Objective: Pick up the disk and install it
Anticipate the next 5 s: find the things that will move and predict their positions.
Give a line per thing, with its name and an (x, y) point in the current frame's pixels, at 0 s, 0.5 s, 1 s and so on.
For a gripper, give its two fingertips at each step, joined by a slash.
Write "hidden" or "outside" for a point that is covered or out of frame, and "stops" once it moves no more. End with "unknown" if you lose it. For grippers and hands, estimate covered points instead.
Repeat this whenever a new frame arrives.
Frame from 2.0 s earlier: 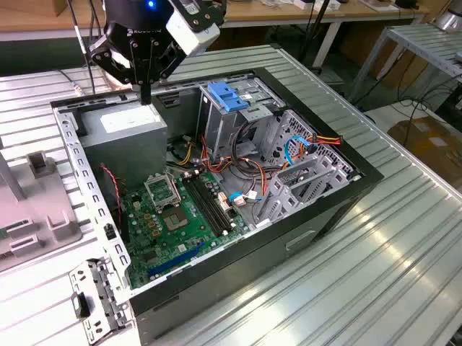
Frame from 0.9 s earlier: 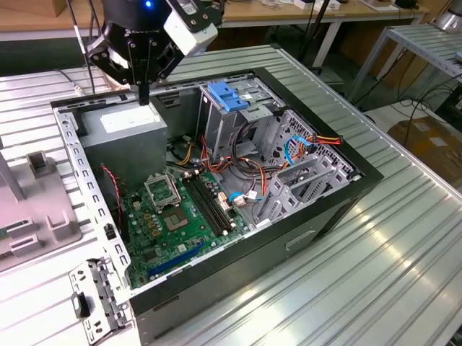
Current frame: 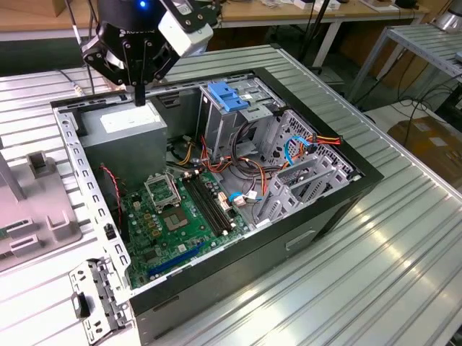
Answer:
gripper: (141, 104)/(141, 104) (138, 104)/(138, 104) (136, 105)/(135, 105) (133, 105)/(133, 105) (131, 106)/(130, 106) (128, 106)/(128, 106) (125, 107)/(124, 107) (121, 108)/(120, 108) (116, 109)/(116, 109) (112, 110)/(111, 110) (107, 111)/(106, 111)

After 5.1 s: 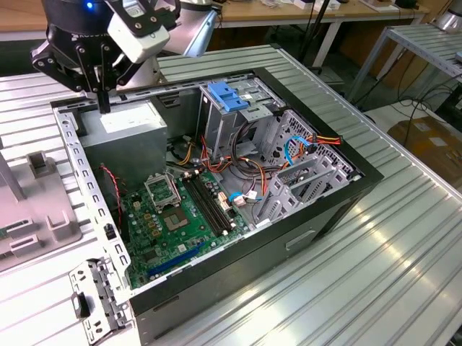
gripper: (106, 111)/(105, 111) (101, 112)/(101, 112) (96, 113)/(95, 113) (88, 115)/(87, 115) (80, 117)/(79, 117) (73, 118)/(72, 118) (65, 120)/(64, 120) (58, 121)/(58, 121) (49, 123)/(49, 123) (42, 125)/(41, 125) (34, 127)/(34, 127)

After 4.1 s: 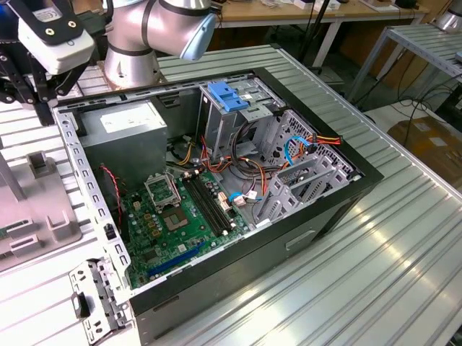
gripper: (48, 124)/(47, 124) (40, 126)/(40, 126) (33, 127)/(32, 127) (25, 128)/(24, 128) (18, 129)/(17, 129) (10, 130)/(10, 130) (1, 131)/(1, 131) outside outside outside outside

